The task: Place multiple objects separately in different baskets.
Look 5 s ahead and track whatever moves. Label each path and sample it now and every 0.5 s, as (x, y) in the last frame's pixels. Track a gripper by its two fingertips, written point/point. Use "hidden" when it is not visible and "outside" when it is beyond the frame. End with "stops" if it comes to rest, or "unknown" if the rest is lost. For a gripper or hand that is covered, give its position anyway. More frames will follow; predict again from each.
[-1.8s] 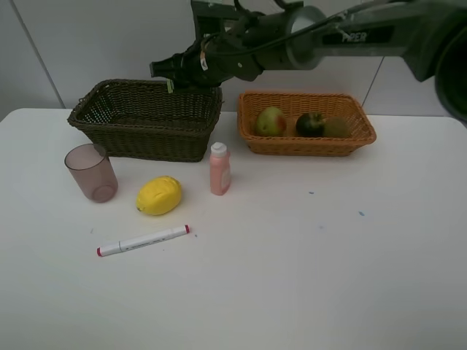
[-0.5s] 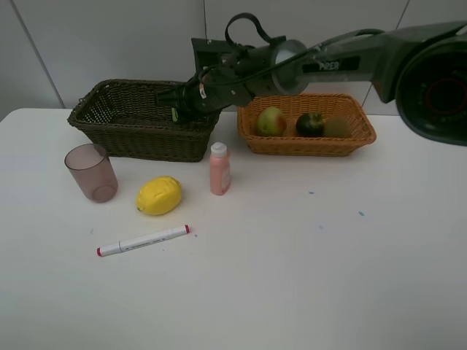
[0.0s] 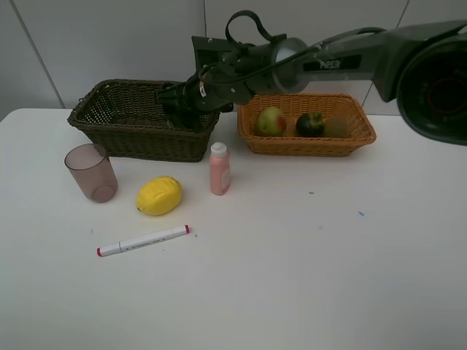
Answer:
right gripper: (168, 118)/(205, 120) (167, 115)/(209, 118) (167, 93)/(212, 95) (182, 56)/(234, 55) (223, 27)/(287, 23) (284, 48)/(350, 43) (349, 92)/(410, 90) (411, 134)/(466, 135) outside outside outside

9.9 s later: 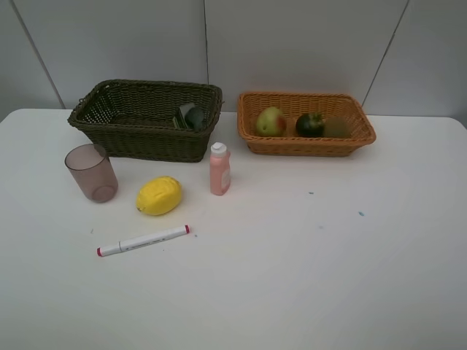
translucent pink cup: (92, 173) (92, 173) (92, 173) (92, 173) (92, 173) (92, 173) (92, 173) (93, 173) (89, 166) (79, 121) (82, 79)
left gripper: outside outside outside (0, 112)/(56, 111) (28, 141)/(79, 137) (41, 162)/(89, 158) (53, 175)/(96, 172) (66, 179)/(93, 177) (75, 168)/(81, 168) (66, 123)/(71, 122) (66, 80)/(71, 79)

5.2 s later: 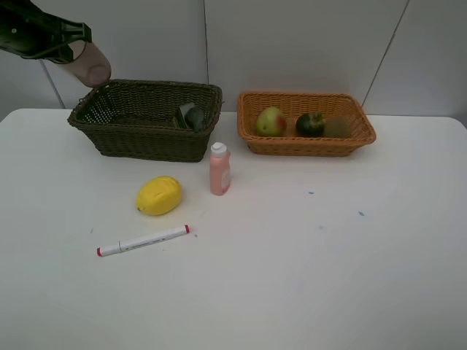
translucent pink cup: (83, 62) (108, 86) (110, 99) (110, 109) (110, 110) (111, 112) (111, 112) (111, 112) (111, 112) hidden hidden
left gripper: (66, 63)/(71, 61) (94, 86)/(99, 85) (96, 100)/(101, 100) (98, 113)/(103, 112) (96, 114)/(104, 114) (90, 120)/(122, 117) (83, 111)/(121, 108) (64, 83)/(106, 80) (18, 42)/(60, 38) (30, 52)/(57, 46) (75, 89)/(80, 78)

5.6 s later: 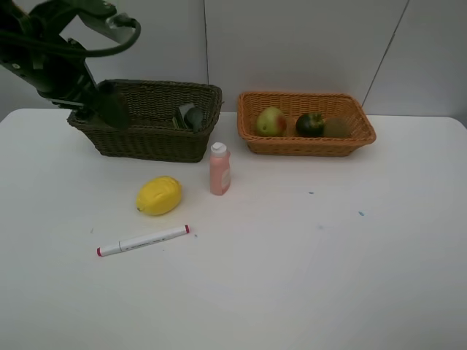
yellow lemon: (159, 195) (159, 195) (159, 195) (159, 195) (159, 195) (158, 195) (161, 168) (161, 100) (160, 47) (162, 91) (163, 102)
left gripper: (125, 129)/(107, 115) (159, 173)/(144, 155) (160, 193)/(147, 172) (165, 205)/(152, 180) (171, 207)/(155, 182) (171, 210)/(157, 184) (176, 185)/(159, 159) (180, 112)/(153, 92) (182, 52)/(144, 40) (180, 93)/(146, 88) (180, 103)/(147, 99)

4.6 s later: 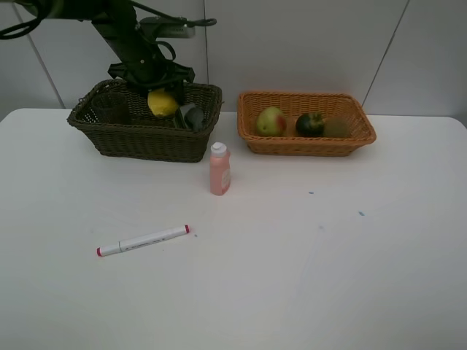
yellow lemon: (163, 101) (163, 102) (204, 68) (244, 67) (266, 74) (279, 66) (282, 89) (286, 85) (317, 111) stops
left gripper: (180, 103)/(147, 98) (180, 104)/(147, 99) (221, 68)/(191, 62) (261, 68)/(236, 58) (283, 79)/(260, 65) (296, 75)/(272, 60) (299, 98)/(275, 83) (302, 91)/(277, 79) (306, 93)/(279, 77) (309, 88)/(278, 76) (278, 98)/(236, 89)

